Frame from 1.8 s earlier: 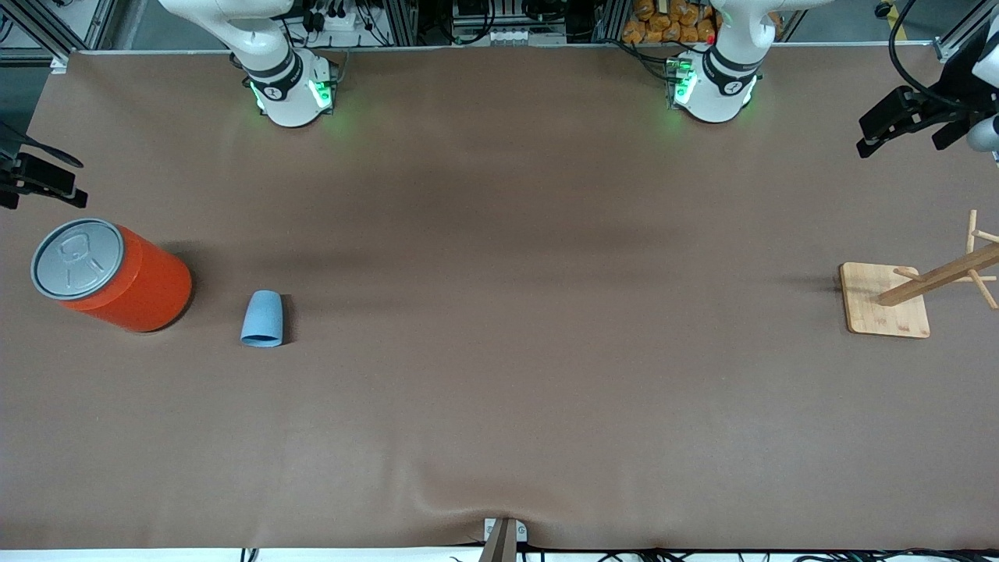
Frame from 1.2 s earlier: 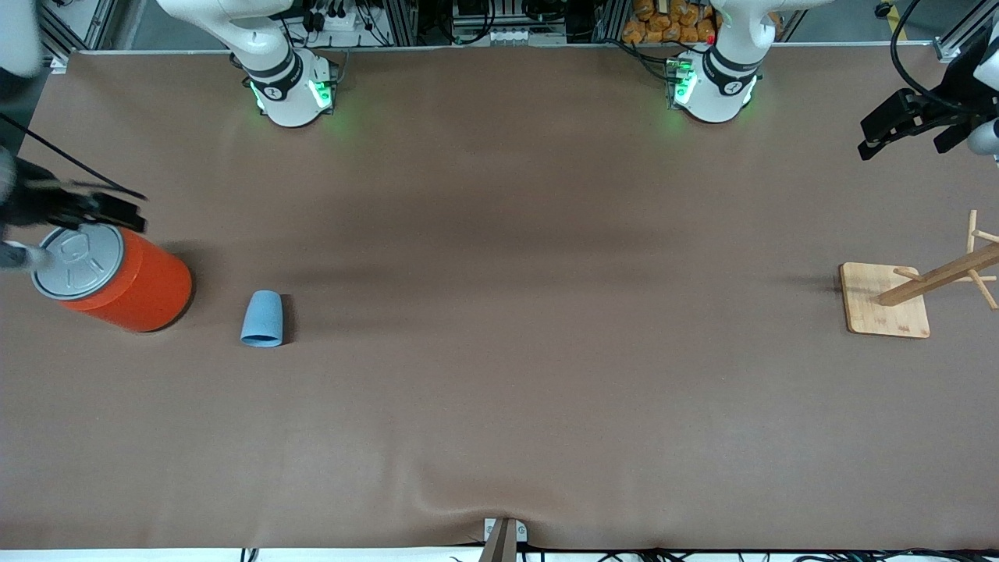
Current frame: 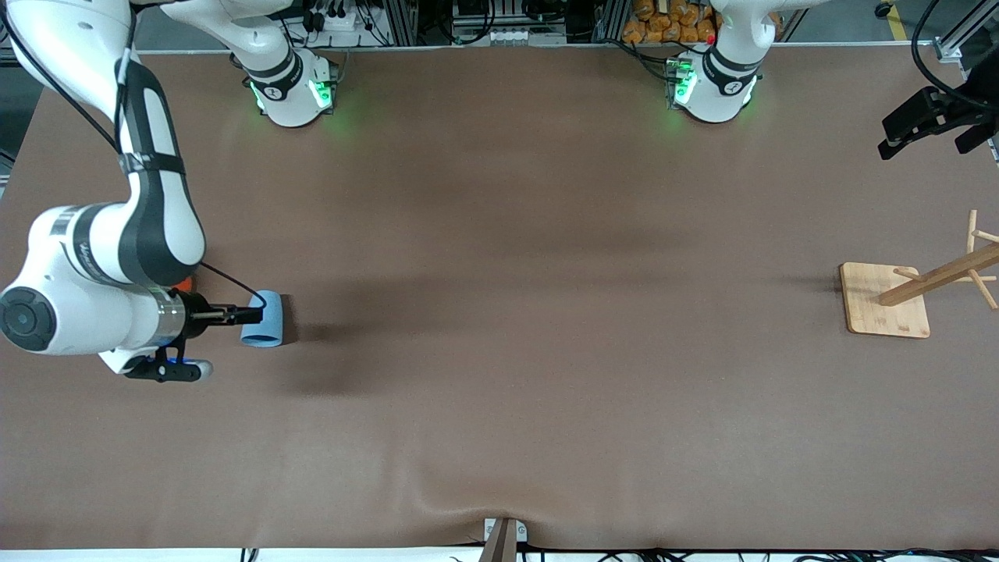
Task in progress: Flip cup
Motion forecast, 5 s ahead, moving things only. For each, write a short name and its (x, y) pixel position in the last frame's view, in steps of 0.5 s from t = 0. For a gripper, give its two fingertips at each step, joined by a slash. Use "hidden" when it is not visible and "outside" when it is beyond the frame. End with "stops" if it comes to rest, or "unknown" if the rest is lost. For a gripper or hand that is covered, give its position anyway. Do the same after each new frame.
light blue cup: (264, 318) (264, 318) (264, 318) (263, 318) (258, 320) (251, 324) (239, 331) (300, 336) (388, 325) (435, 311) (480, 297)
robot's right gripper: (213, 311)/(258, 313) (222, 321)/(264, 325) (230, 323)/(270, 320) (242, 324)/(278, 320) (245, 323)/(277, 318) (237, 329)/(269, 322) (225, 337)/(261, 330) (284, 349)/(312, 323) (368, 346)/(389, 315) (458, 313)/(470, 280) (487, 311)/(491, 280)

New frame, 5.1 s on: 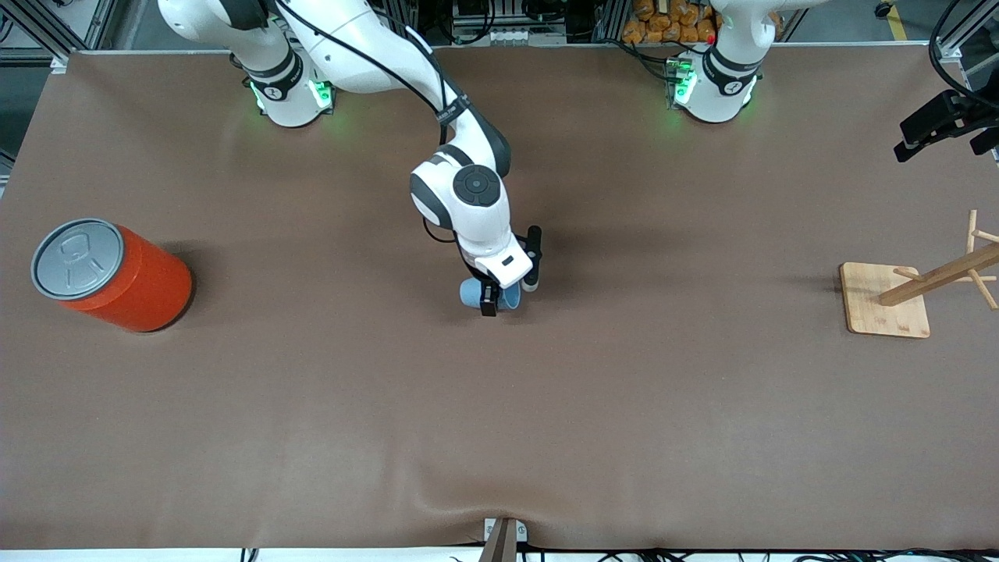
light blue cup: (490, 293) (502, 306) (509, 314) (509, 310) stops
robot's right gripper: (492, 311)/(495, 280) (496, 321)/(499, 284) (474, 329)/(487, 291) (443, 336)/(468, 301) (415, 348)/(449, 317) (383, 361)/(421, 332) (351, 364)/(392, 338) (288, 348)/(334, 326) (209, 310)/(260, 291) (155, 273)/(211, 257) (93, 235)/(155, 222)

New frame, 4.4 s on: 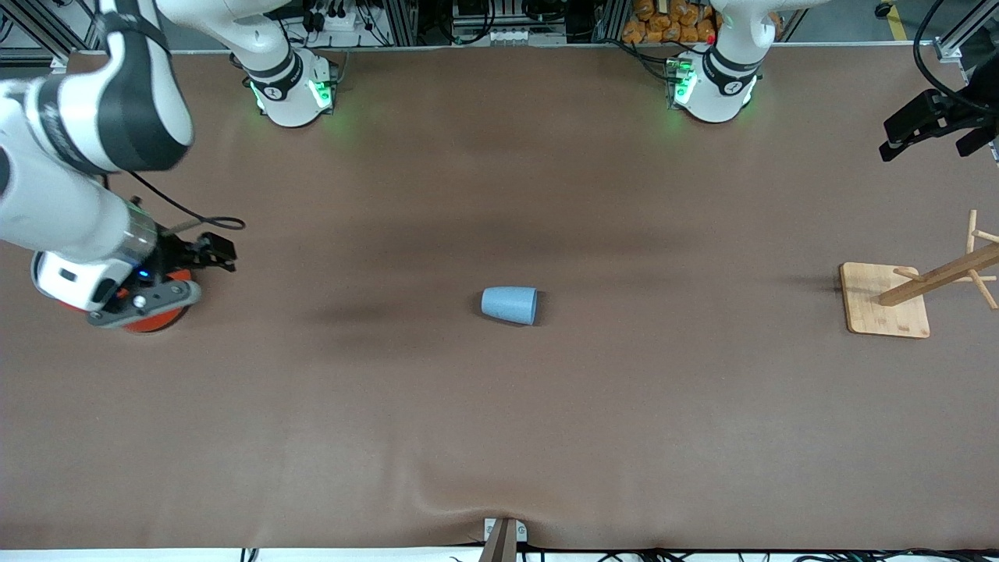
light blue cup: (509, 304) (509, 304) (509, 304) (509, 304) (509, 304) (509, 304) (509, 304) (509, 304) (508, 305) (545, 323) (663, 346)
robot's left gripper: (885, 156)/(956, 151) (883, 156)/(955, 151) (876, 156)/(947, 152) (852, 156)/(922, 155) (746, 226)/(793, 233) (608, 283)/(642, 288) (547, 306)/(569, 311) (534, 309)/(547, 314) (512, 306)/(523, 309) (529, 324)/(530, 324) (669, 362)/(671, 362)
robot's right gripper: (174, 284)/(229, 266) (98, 238)/(159, 224) (76, 234)/(141, 221) (25, 224)/(92, 217) (25, 225)/(91, 218) (38, 223)/(103, 222) (39, 223)/(105, 221) (47, 212)/(111, 210) (45, 201)/(109, 199) (38, 191)/(104, 189) (42, 192)/(108, 190)

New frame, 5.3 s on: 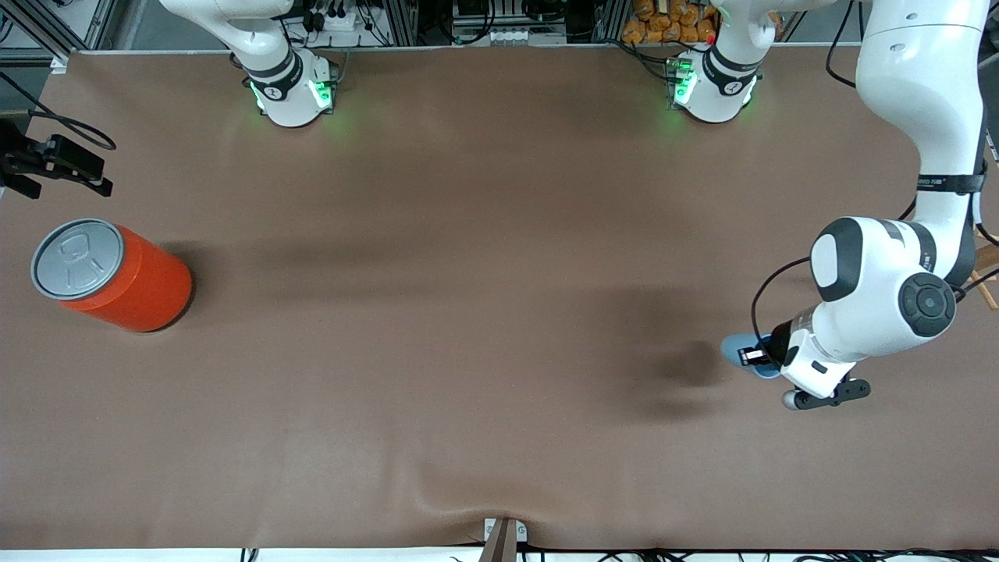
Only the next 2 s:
robot's left gripper: (744, 363)/(746, 362) (742, 367)/(745, 366) (756, 375)/(786, 360) (803, 321)/(856, 296) (810, 222)/(873, 213)
robot's right gripper: (43, 193)/(109, 191) (47, 194)/(113, 191) (54, 195)/(120, 191) (69, 200)/(134, 195) (69, 202)/(134, 197)

